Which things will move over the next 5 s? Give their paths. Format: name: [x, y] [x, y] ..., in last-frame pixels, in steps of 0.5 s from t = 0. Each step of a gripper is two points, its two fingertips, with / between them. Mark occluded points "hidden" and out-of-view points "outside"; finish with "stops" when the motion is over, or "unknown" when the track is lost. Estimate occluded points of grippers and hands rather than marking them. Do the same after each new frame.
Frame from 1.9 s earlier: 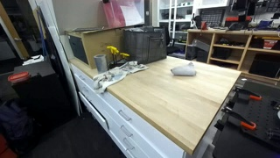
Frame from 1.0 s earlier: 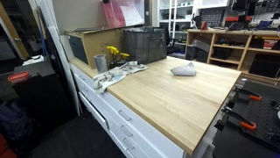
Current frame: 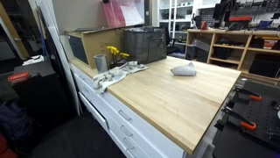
grey towel: [184, 70] [184, 70] [184, 70] [184, 70] [184, 70] [184, 70] [184, 70] [184, 69] [181, 66] [176, 64] [172, 62]
gripper: [225, 21]/[217, 27] [208, 33]/[200, 37] [197, 44]/[190, 47] [196, 52]/[189, 55] [195, 57]/[188, 60] [193, 61]/[186, 64] [192, 64]/[190, 65] [190, 61]/[190, 61] [178, 52]/[177, 52] [164, 48]/[164, 48] [164, 44]/[164, 44]

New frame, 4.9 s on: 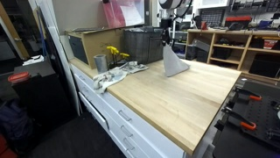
grey towel: [173, 63] [170, 59] [167, 56] [167, 53] [168, 50] [166, 49] [156, 71] [153, 78] stops
gripper: [164, 46]/[164, 46] [164, 40]/[164, 40] [162, 32]/[162, 33] [165, 23]/[165, 23] [167, 16]/[167, 17] [161, 17]/[161, 17] [140, 22]/[141, 23] [140, 22]/[144, 22] [149, 38]/[153, 40] [155, 56]/[159, 59] [163, 66]/[165, 69]

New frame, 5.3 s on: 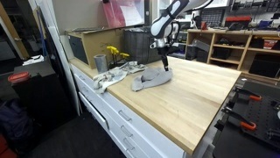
gripper: [166, 69]/[167, 71] [167, 70]/[168, 71] [168, 72]/[169, 73] [169, 71]/[169, 71] [170, 66]/[171, 67] [167, 70]/[168, 71] [171, 74]/[171, 75] [170, 71]/[170, 71] [169, 71]/[169, 71] [161, 68]/[162, 70] [164, 74]/[166, 75]

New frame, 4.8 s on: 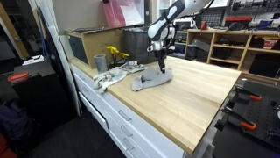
grey towel: [152, 78] [153, 78] [152, 78] [153, 76] [154, 74] [155, 73] [154, 76] [154, 81] [154, 86] stops
gripper: [162, 71]/[164, 73] [166, 75]/[168, 76] [166, 75]/[166, 75] [167, 67]/[167, 67] [167, 62]/[167, 63] [168, 58]/[169, 58] [157, 69]/[157, 69] [155, 76]/[156, 77] [167, 66]/[170, 67] [172, 63]/[173, 66] [173, 74]/[172, 78]

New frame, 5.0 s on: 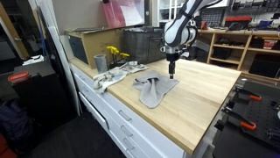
grey towel: [154, 87] [154, 87] [156, 86] [167, 83] [176, 81] [181, 80] stops
gripper: [173, 74]/[172, 78] [173, 78]/[171, 82] [172, 78]/[172, 80] [188, 76]/[188, 76] [203, 73]/[203, 74] [207, 69]/[206, 71] [192, 58]/[189, 63] [179, 68]/[178, 73] [183, 78]/[184, 82] [186, 85]/[188, 89] [189, 89]/[190, 92]

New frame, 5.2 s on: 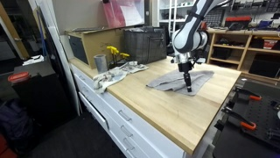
gripper: [189, 90]/[190, 92] [189, 89]/[189, 89] [189, 86]/[189, 86] [189, 86]/[190, 87] [182, 74]/[186, 76] [179, 67]/[179, 73] [181, 71]/[180, 77] [182, 74]/[181, 79] [183, 78]/[183, 78] [181, 74]/[181, 74] [175, 62]/[175, 62]

